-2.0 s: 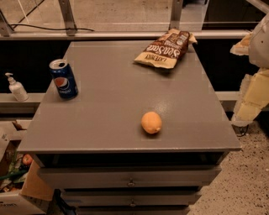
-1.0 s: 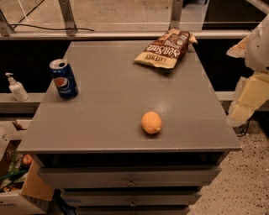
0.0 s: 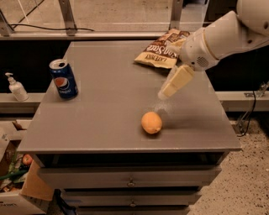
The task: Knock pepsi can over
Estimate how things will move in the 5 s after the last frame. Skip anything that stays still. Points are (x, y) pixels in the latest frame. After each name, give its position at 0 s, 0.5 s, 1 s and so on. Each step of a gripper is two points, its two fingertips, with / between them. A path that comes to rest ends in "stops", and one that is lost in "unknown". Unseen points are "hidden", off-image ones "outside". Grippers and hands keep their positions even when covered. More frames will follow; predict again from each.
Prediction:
white gripper with yellow fingers: (161, 97)/(168, 47) (142, 97)/(148, 50) (124, 97)/(128, 54) (111, 101)/(113, 56) (105, 103)/(105, 57) (96, 104)/(99, 60) (81, 104)/(88, 61) (70, 103)/(80, 60) (61, 100)/(74, 60) (58, 91)/(68, 67) (60, 87)/(69, 69)

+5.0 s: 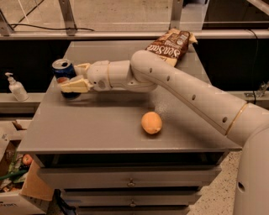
blue Pepsi can: (66, 79) (76, 70) (90, 61) (105, 67) (116, 67) (125, 68) (133, 73) (134, 75) (132, 78) (124, 80) (118, 84)
white gripper with yellow fingers: (60, 87)/(69, 69) (70, 78)/(79, 61) (84, 70)/(92, 53) (101, 77)/(107, 58) (113, 77)/(117, 58) (124, 78)/(125, 58) (134, 83)/(133, 63) (135, 85)/(133, 65) (133, 87)/(132, 67) (125, 90)/(124, 70) (122, 93)/(119, 68)

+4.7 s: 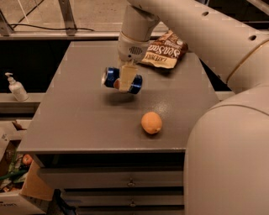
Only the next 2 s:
blue Pepsi can: (122, 81) (116, 85) (112, 91) (111, 94) (110, 91)
white gripper with yellow fingers: (123, 91)/(122, 70) (122, 95)/(117, 67) (123, 98)/(116, 64) (128, 100)/(121, 62) (137, 103)/(135, 63)

